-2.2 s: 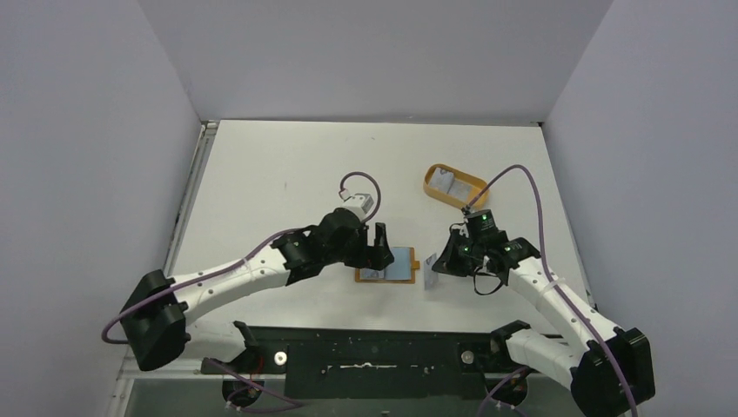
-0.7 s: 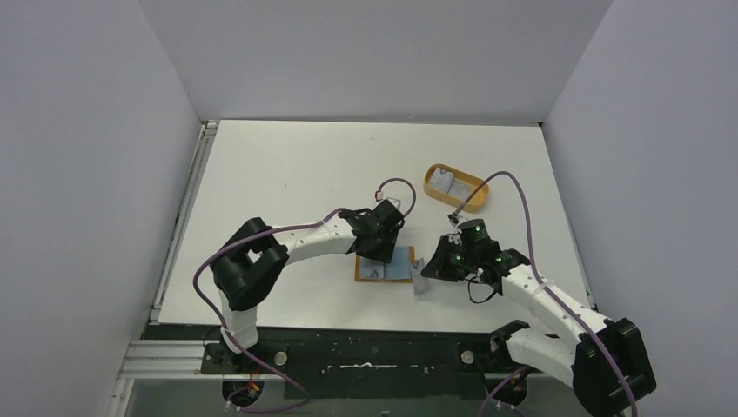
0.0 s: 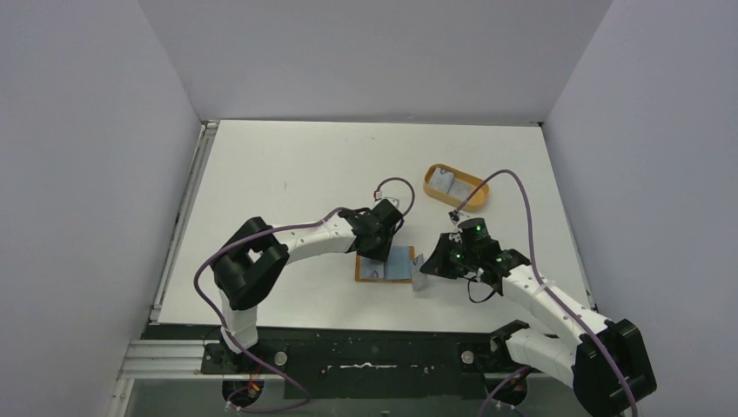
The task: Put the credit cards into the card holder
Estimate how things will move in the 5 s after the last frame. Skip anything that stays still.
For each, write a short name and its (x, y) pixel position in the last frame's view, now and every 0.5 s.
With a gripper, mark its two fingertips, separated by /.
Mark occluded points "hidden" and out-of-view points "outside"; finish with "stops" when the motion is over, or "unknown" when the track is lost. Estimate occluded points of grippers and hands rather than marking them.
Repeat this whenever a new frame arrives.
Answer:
silver credit card: (419, 272) (415, 275) (410, 277) (404, 278) (399, 277) stops
robot's left gripper: (377, 256)/(384, 257) (377, 255)/(384, 257) (376, 255)/(384, 256) (369, 245)/(388, 248) (371, 248)/(398, 247) (377, 242)/(401, 241) (379, 244)/(399, 243) (378, 248)/(398, 247) (382, 248)/(394, 248) (385, 247)/(390, 247) (388, 248)/(388, 248)
robot's right gripper: (422, 270)/(422, 270) (417, 272)/(417, 272) (413, 271)/(413, 271) (405, 271)/(405, 271) stops

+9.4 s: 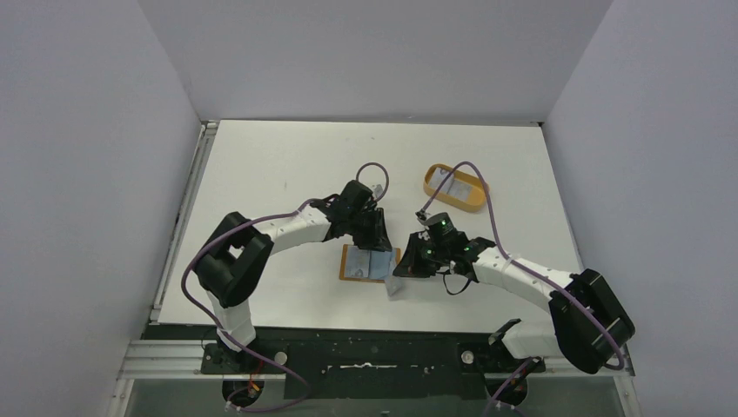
silver credit card: (394, 280) (389, 273) (386, 270) (386, 270) (387, 269) (388, 267) (388, 269) (389, 270) (392, 273) (389, 267) (385, 261)
robot's left gripper: (387, 249)/(391, 248) (368, 240)/(389, 237) (375, 245)/(383, 243) (378, 244)/(383, 243) (380, 244)/(380, 244) (380, 244)/(380, 244) (380, 244)/(380, 244) (381, 244)/(381, 244) (379, 246)/(384, 245) (366, 248)/(388, 243) (343, 232)/(368, 224)
robot's right gripper: (394, 273)/(394, 273) (388, 265)/(388, 265) (387, 267)/(387, 267) (387, 266)/(387, 266) (387, 266)/(387, 266) (391, 262)/(391, 262) (387, 265)/(387, 265) (388, 267)/(388, 267) (394, 271)/(394, 271) (395, 269)/(395, 269) (386, 259)/(386, 259)

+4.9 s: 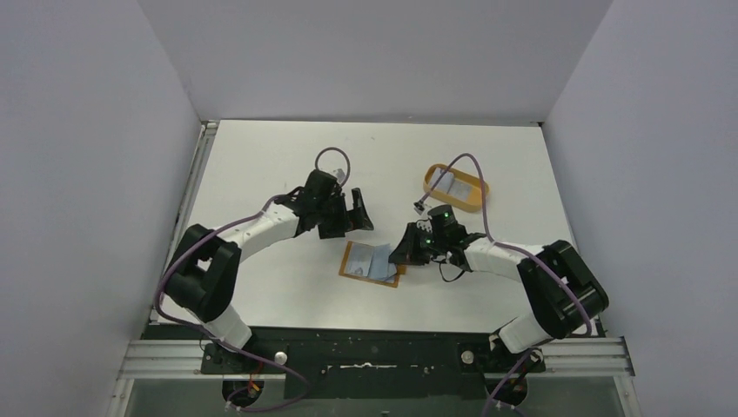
robot's left gripper: (347, 234)/(373, 227) (339, 236)/(364, 227) (353, 241)/(376, 233) (360, 242)/(377, 236) (366, 244)/(380, 239) (362, 244)/(378, 238) (359, 242)/(378, 237) (362, 244)/(379, 240) (367, 245)/(373, 243) (370, 244)/(370, 244) (369, 251)/(369, 251)

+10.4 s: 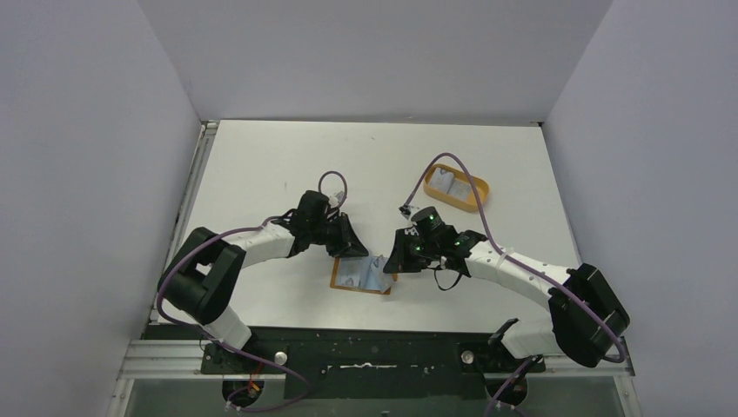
robot's left gripper: (368, 253)/(368, 253) (368, 253)/(368, 253) (369, 253)/(369, 253) (369, 252)/(369, 252) (369, 252)/(369, 252) (369, 252)/(369, 252) (369, 252)/(369, 252) (369, 253)/(369, 253) (369, 253)/(369, 253) (369, 253)/(369, 253) (348, 250)/(348, 250)

